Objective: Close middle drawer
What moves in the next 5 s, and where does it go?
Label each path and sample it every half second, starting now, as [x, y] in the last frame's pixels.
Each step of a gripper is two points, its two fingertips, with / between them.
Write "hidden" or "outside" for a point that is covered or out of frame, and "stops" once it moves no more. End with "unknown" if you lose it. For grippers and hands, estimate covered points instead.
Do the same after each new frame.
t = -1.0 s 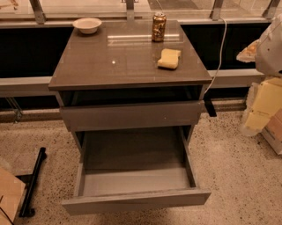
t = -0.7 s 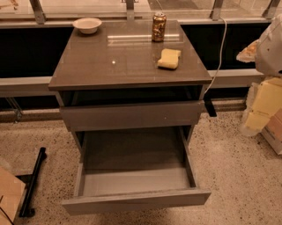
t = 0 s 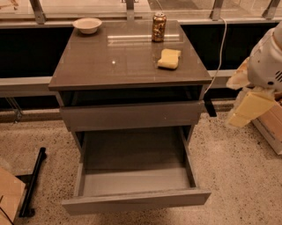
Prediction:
robot gripper: [227, 85]/[230, 125] [206, 121]/[209, 135] [193, 152]/[197, 157] [192, 154]/[196, 161] [193, 165]/[196, 171] [193, 185]/[197, 191] [193, 196]/[197, 202] [191, 202]/[195, 207] [187, 202]/[190, 207] [180, 199]/[183, 204] [176, 197]/[179, 201]

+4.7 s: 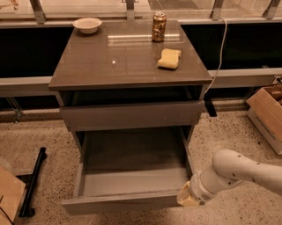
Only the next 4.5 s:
gray wooden drawer: [135, 171] [135, 167] [135, 164] [134, 160] [134, 154] [134, 150] [133, 145] [134, 144] [134, 143] [133, 142]
robot gripper: [178, 199]/[181, 203] [175, 196]/[178, 200] [172, 192]/[175, 197] [172, 189]/[174, 193] [169, 185]/[172, 189] [169, 171]/[171, 175] [168, 167]/[170, 171] [168, 164]/[168, 172] [169, 155]/[169, 174] [171, 146]/[169, 175]

